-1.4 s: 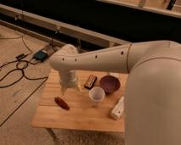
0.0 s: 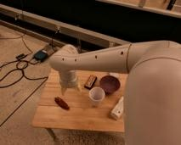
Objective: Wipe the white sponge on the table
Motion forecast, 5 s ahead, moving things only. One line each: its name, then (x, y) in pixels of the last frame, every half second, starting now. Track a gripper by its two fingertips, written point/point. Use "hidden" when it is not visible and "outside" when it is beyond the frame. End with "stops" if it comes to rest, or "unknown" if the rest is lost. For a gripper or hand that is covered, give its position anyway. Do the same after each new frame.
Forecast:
robot's right gripper: (63, 96)/(81, 94) (63, 96)/(81, 94) (63, 96)/(81, 94) (67, 90)/(84, 88) (78, 82)/(93, 81) (85, 77)/(99, 76) (91, 74)/(104, 74) (96, 73)/(108, 74) (99, 74)/(111, 74) (102, 75)/(114, 74) (103, 76)/(115, 75)

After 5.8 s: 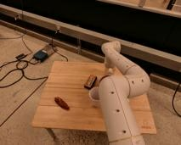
white sponge: (112, 73) (108, 72) (99, 72) (89, 72) (81, 73) (80, 75) (81, 77) (87, 77) (89, 75) (92, 75) (87, 73)
robot's right gripper: (107, 75)/(110, 75) (104, 74)/(105, 74) (95, 74)/(96, 74) (85, 73)/(86, 73) (77, 75)/(78, 75) (75, 79)/(76, 79) (83, 82)/(84, 82) (90, 81)/(91, 81) (92, 79)/(93, 79) (89, 76)/(90, 76) (83, 75)/(84, 75)

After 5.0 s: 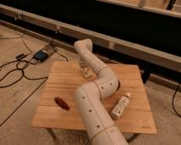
white sponge: (87, 73) (81, 75) (74, 76) (74, 78) (79, 78) (85, 77) (89, 75) (84, 72) (76, 74) (75, 75) (76, 76)
robot's right gripper: (83, 75)/(84, 75) (75, 76)/(76, 76) (71, 78)/(72, 78) (77, 83)/(78, 82) (87, 84)/(88, 84) (92, 81)/(93, 80) (87, 77)/(88, 76) (80, 75)/(81, 74) (74, 76)/(75, 76) (71, 78)/(77, 77) (70, 79)/(78, 77)

